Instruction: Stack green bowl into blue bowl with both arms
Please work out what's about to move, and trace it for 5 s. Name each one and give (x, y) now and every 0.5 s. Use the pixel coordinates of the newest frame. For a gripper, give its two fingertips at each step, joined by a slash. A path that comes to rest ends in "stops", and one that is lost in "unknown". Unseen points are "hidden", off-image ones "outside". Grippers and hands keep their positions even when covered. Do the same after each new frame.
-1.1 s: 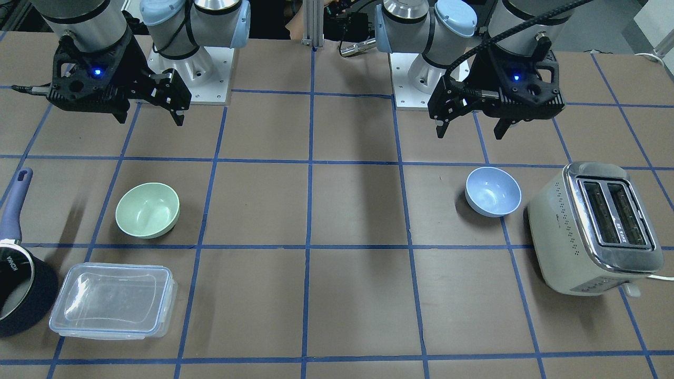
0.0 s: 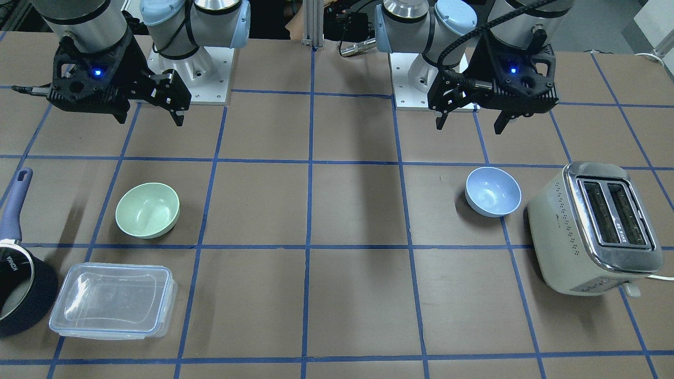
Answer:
green bowl: (147, 211) (147, 211) (147, 211) (147, 211) (147, 211) (147, 211) (147, 211) (148, 208) (148, 204) (139, 201) (136, 199)
blue bowl: (493, 192) (493, 192) (493, 192) (493, 192) (493, 192) (491, 193) (487, 196) (424, 201) (348, 211) (327, 232) (311, 247)
robot's left gripper: (493, 130)/(440, 126) (492, 129)/(439, 126) (488, 124)/(438, 122) (488, 156)/(447, 157) (480, 181)/(446, 184) (475, 184)/(451, 187) (462, 194)/(461, 194) (397, 200)/(395, 200) (319, 209)/(317, 209) (293, 231)/(291, 231) (304, 235)/(283, 237)
robot's right gripper: (180, 123)/(128, 120) (179, 123)/(127, 121) (182, 123)/(130, 121) (179, 130)/(128, 128) (140, 165)/(93, 163) (125, 194)/(84, 193) (140, 203)/(102, 202) (142, 206)/(115, 205) (129, 205)/(126, 205) (112, 201)/(110, 201) (113, 200)/(111, 200)

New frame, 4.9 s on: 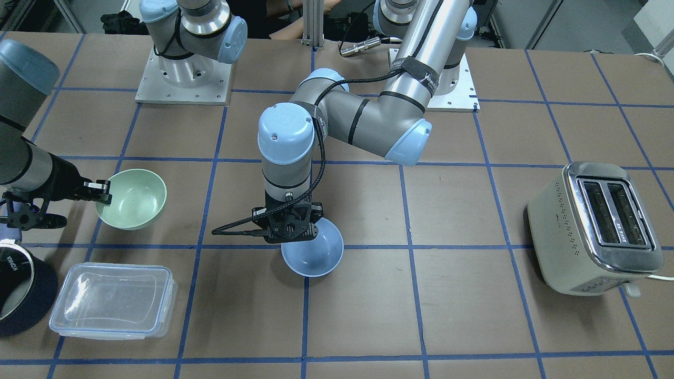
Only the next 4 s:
green bowl: (132, 199) (146, 200) (225, 204) (273, 215) (304, 227) (308, 238) stops
robot's left gripper: (294, 235)/(286, 236) (357, 231)/(315, 234) (473, 190)/(424, 186) (503, 137)/(450, 132) (503, 138)/(451, 133) (513, 147)/(460, 146) stops
robot's right gripper: (111, 200)/(109, 200) (122, 200)/(120, 200) (194, 202)/(192, 202) (264, 215)/(262, 215) (278, 224)/(276, 223) (291, 233)/(280, 232) (287, 236)/(251, 233) (228, 177)/(183, 174) (189, 120)/(139, 117)

